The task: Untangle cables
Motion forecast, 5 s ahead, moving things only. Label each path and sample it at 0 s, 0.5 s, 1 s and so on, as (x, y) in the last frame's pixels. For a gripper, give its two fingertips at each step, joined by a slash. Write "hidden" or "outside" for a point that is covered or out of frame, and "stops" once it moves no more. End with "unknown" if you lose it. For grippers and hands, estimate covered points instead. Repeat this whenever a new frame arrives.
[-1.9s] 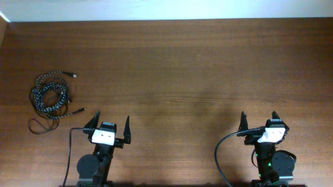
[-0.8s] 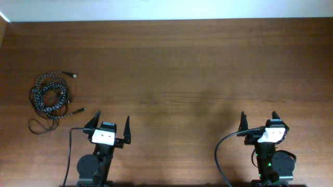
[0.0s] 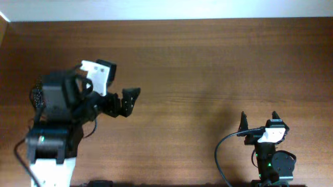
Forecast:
black and white braided cable: (52, 96) (52, 96) (52, 96) (52, 96) (53, 95) (65, 92) (92, 88) (118, 83) (140, 86) (151, 89) (157, 101)
thin black cable: (47, 112) (47, 112) (47, 112) (47, 112) (49, 110) (62, 106) (88, 99) (114, 93) (135, 93) (148, 91) (155, 101)
robot's left gripper: (109, 81)/(137, 90) (38, 119)/(52, 94) (35, 126)/(43, 101) (35, 122)/(40, 107) (43, 111)/(44, 108) (51, 108)/(52, 107) (81, 93)/(81, 93) (112, 88)/(112, 87) (124, 91)/(124, 91) (133, 85)/(133, 85) (143, 94)/(144, 94)
robot's right gripper: (244, 112)/(272, 112) (244, 112)/(272, 112) (244, 112)/(272, 112) (244, 112)/(272, 112) (244, 112)/(272, 112) (244, 112)/(272, 112) (244, 112)/(272, 112) (244, 112)/(272, 112) (230, 115)/(244, 115) (221, 119)/(230, 116) (189, 135)/(193, 123)

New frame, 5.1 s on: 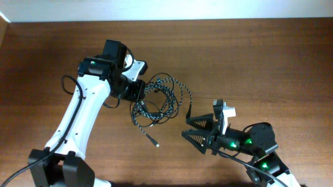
black and white braided cable: (158, 103) (157, 103) (159, 104) (154, 101) (134, 89) (140, 94) (145, 94) (146, 97) (138, 93) (133, 88) (133, 87)
thin black cable: (156, 102) (155, 102) (157, 103) (156, 103) (138, 97) (145, 99) (150, 96) (152, 100) (149, 103) (147, 103) (148, 99)
robot's left gripper: (143, 96)/(143, 96) (141, 96)/(142, 96) (141, 96)/(141, 96) (157, 98)/(158, 98) (115, 86)/(115, 86) (125, 92)/(126, 91) (128, 93)/(129, 93) (131, 96)/(132, 96) (116, 95)/(116, 94) (118, 90)/(119, 90) (119, 88)/(120, 87)
robot's right gripper: (183, 133)/(187, 121) (174, 124)/(184, 115) (166, 105)/(171, 104) (190, 114)/(190, 114) (170, 115)/(178, 109) (169, 112)/(177, 108) (167, 107)/(174, 104) (182, 102)/(182, 101) (210, 102)/(219, 104) (203, 98)/(223, 101) (205, 101)/(205, 101)

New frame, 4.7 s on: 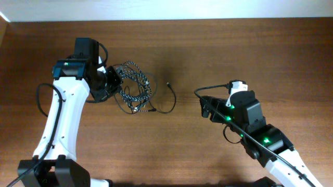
black and white braided cable: (134, 86) (132, 89) (137, 90) (134, 94) (127, 99) (126, 104) (120, 110) (121, 109) (126, 104) (127, 111) (126, 113)
thin black cable: (148, 100) (148, 99) (148, 99) (151, 101) (150, 105) (146, 108) (147, 104) (147, 104) (147, 101) (143, 100) (142, 100)
robot's left gripper: (120, 89)/(120, 89) (118, 88)/(119, 87) (123, 96)/(123, 95) (128, 100)/(129, 99) (97, 95)/(98, 94) (120, 82)/(122, 72) (86, 107)/(112, 99) (85, 111)/(106, 101) (113, 113)/(113, 113) (105, 117)/(114, 93) (109, 131)/(116, 118)
robot's right gripper: (202, 98)/(222, 102) (200, 105)/(200, 105) (156, 112)/(163, 113) (167, 96)/(167, 96) (201, 93)/(211, 94) (165, 117)/(176, 118) (180, 118)/(196, 122) (185, 120)/(202, 125) (186, 122)/(204, 126) stops

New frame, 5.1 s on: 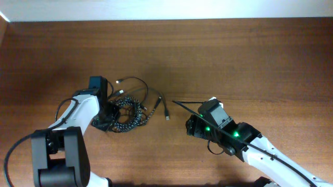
black and white braided cable: (126, 113) (133, 87) (135, 94) (135, 99) (132, 100) (130, 100) (129, 102) (128, 104) (163, 91) (197, 79) (217, 68)
thin black cable: (142, 100) (146, 79) (145, 89) (143, 98) (153, 101) (155, 106) (144, 113) (134, 120) (168, 106) (201, 92) (220, 81)
robot's left gripper: (112, 128)/(116, 122) (124, 105)/(124, 105) (129, 115)/(129, 114) (129, 119)/(129, 118) (105, 109)/(105, 108) (90, 120)/(90, 120) (120, 92)/(120, 92) (119, 95)/(119, 95) (118, 98)/(119, 98) (98, 110)/(116, 102) (113, 117)/(125, 108)
robot's right gripper: (187, 124)/(205, 128) (161, 121)/(175, 123) (150, 109)/(158, 110) (143, 108)/(147, 108) (184, 114)/(184, 114) (265, 89)/(265, 90) (216, 103)/(223, 105) (171, 116)/(179, 104) (176, 85)/(176, 85) (215, 71)/(215, 71) (238, 35)/(238, 35)

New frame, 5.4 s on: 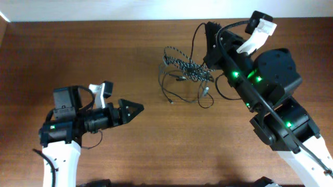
black and white braided cable: (187, 68) (187, 79) (190, 78) (192, 77) (183, 83) (182, 86) (174, 95) (161, 99) stops
thin black cable: (188, 84) (188, 92) (189, 93) (189, 93) (188, 96) (187, 99) (178, 104) (168, 104) stops
robot's left gripper: (129, 112)/(142, 107) (159, 77)/(166, 65) (171, 92)/(178, 71) (152, 92)/(161, 72) (160, 92)/(163, 68) (165, 93)/(170, 72) (153, 91)/(153, 91) (144, 92)/(144, 92) (127, 108)/(146, 93) (120, 108)/(140, 95) (142, 107)/(156, 100)
robot's right gripper: (209, 26)/(209, 26) (199, 39)/(199, 39) (200, 42)/(200, 42) (206, 38)/(206, 38) (193, 44)/(193, 44) (186, 48)/(186, 48) (173, 59)/(173, 59) (186, 81)/(198, 84) (185, 95)/(203, 99) (182, 97)/(209, 102) (183, 97)/(209, 102)

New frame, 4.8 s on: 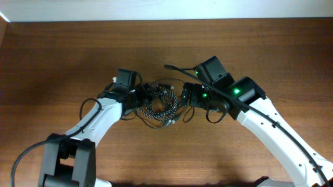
black and white braided cable: (159, 102) (163, 100) (142, 85) (148, 83) (149, 85) (148, 87) (146, 88) (143, 90) (141, 94) (141, 95) (146, 98)
thin black cable: (166, 106) (167, 104) (150, 84) (158, 81) (162, 83) (157, 90) (153, 98) (155, 105) (157, 108) stops
robot's left gripper: (130, 106)/(150, 94) (150, 104)/(150, 104) (132, 95)/(132, 95) (141, 95)/(141, 94) (138, 90)/(138, 89) (138, 85)/(138, 85) (138, 85)/(138, 85) (138, 87)/(138, 87) (140, 90)/(140, 90) (141, 91)/(141, 91) (127, 97)/(127, 97)
robot's right gripper: (183, 97)/(209, 102) (183, 98)/(210, 103) (168, 118)/(188, 113) (155, 110)/(168, 102) (233, 100)/(256, 98) (189, 103)/(199, 97) (164, 118)/(164, 118) (161, 107)/(161, 106) (149, 98)/(159, 91) (154, 99)/(165, 92) (201, 92)/(201, 92)

